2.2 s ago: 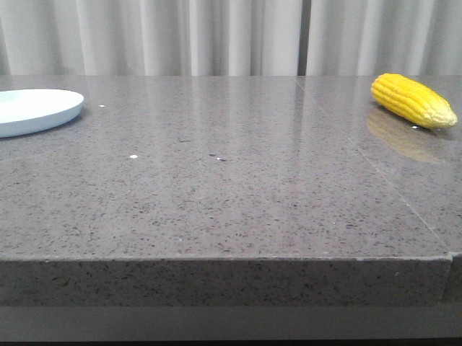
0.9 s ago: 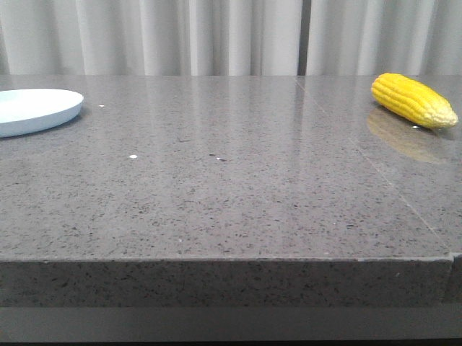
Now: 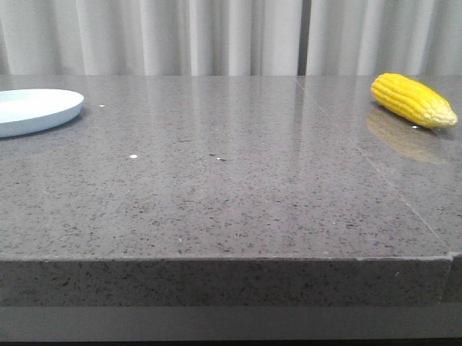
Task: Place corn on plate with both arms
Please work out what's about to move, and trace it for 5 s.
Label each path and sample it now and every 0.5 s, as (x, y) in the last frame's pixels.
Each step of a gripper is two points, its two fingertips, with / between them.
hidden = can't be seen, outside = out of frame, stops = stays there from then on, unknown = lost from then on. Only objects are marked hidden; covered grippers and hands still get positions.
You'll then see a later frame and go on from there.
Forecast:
light blue plate: (17, 112) (17, 112) (17, 112) (17, 112) (17, 112) (17, 112) (30, 102) (64, 75) (98, 47) (168, 62) (210, 88)
robot's left gripper: outside outside outside outside outside outside outside outside (29, 13)/(30, 12) (150, 15)/(151, 14) (150, 41)/(151, 41)

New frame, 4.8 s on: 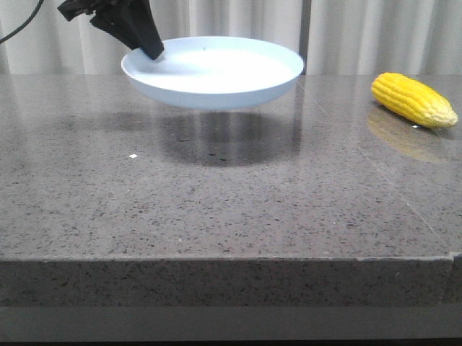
light blue plate: (212, 72) (207, 114) (208, 119) (208, 127) (209, 136) stops
robot's left gripper: (152, 25)/(153, 25) (151, 65)/(152, 65) (152, 69)/(152, 69) (148, 91)/(157, 88) (115, 41)/(144, 36) outside outside outside outside stops
robot's right gripper: outside outside outside outside outside outside outside outside outside outside (411, 59)/outside

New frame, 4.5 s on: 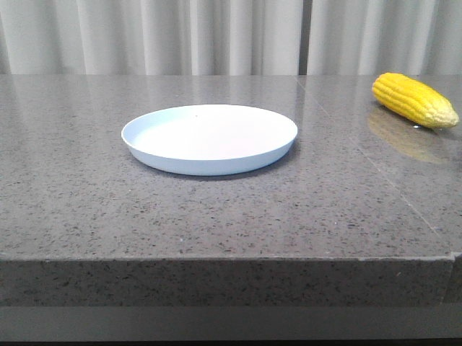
yellow corn cob: (413, 101) (413, 101) (412, 101) (412, 101) (363, 39) (297, 31) (224, 96) (221, 122) stops
robot's right gripper: outside (412, 59)/outside (383, 99)/(430, 97) (390, 109)/(420, 107) (369, 31)/(400, 32) (235, 28)/(265, 29) (206, 111)/(234, 108) (198, 92)/(243, 89) outside outside outside

